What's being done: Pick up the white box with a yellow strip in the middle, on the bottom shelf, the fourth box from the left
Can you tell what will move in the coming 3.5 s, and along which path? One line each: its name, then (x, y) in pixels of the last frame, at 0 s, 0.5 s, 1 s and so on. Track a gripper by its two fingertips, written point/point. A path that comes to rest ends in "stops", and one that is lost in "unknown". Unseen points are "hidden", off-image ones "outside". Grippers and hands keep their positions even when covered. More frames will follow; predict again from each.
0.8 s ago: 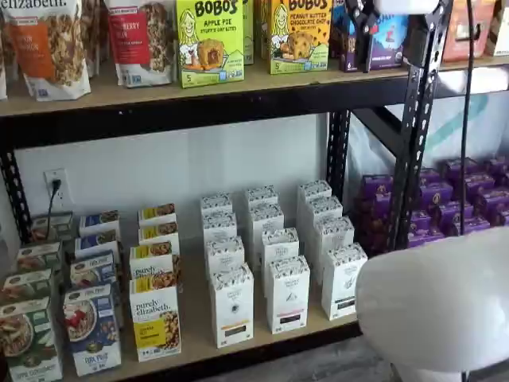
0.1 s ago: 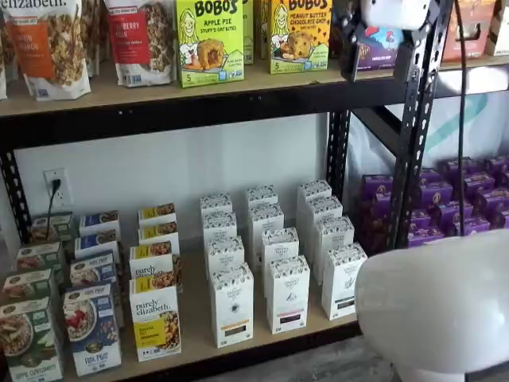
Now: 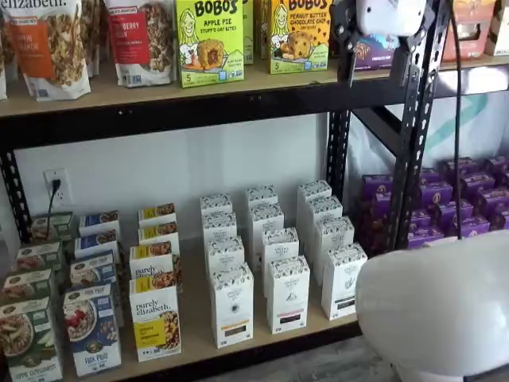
gripper: (346, 80)/(394, 81) (332, 118)/(377, 113) (319, 150)/(362, 140) (298, 182)/(337, 174) (285, 212)/(322, 204) (270, 230)/(305, 220) (259, 243)/(292, 235) (256, 258)/(287, 250)

